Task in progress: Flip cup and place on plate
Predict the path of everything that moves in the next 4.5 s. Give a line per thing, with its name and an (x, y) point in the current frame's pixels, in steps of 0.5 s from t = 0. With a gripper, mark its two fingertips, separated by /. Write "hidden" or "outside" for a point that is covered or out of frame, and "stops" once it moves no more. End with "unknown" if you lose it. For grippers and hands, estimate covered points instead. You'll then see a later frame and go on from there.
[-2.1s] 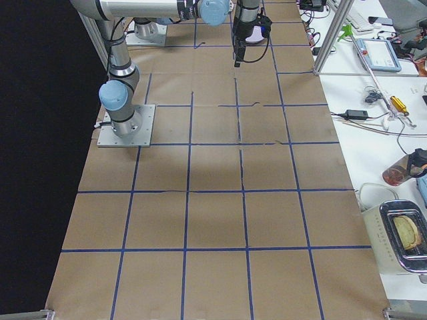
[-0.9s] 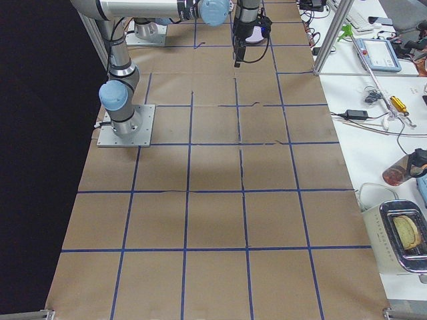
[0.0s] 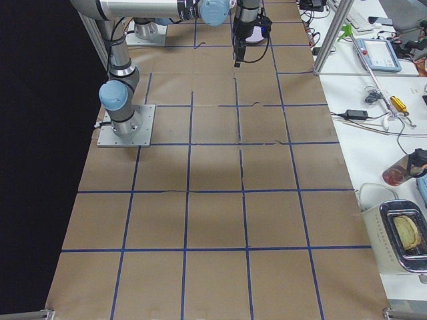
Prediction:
pale lavender cup: hidden hidden hidden hidden hidden hidden (258, 12) (257, 21) (256, 31) (256, 31)
right gripper: outside outside outside outside outside outside (252, 12)/(264, 12) (251, 20)/(263, 20) (250, 28)/(262, 28) (250, 15)/(263, 15)

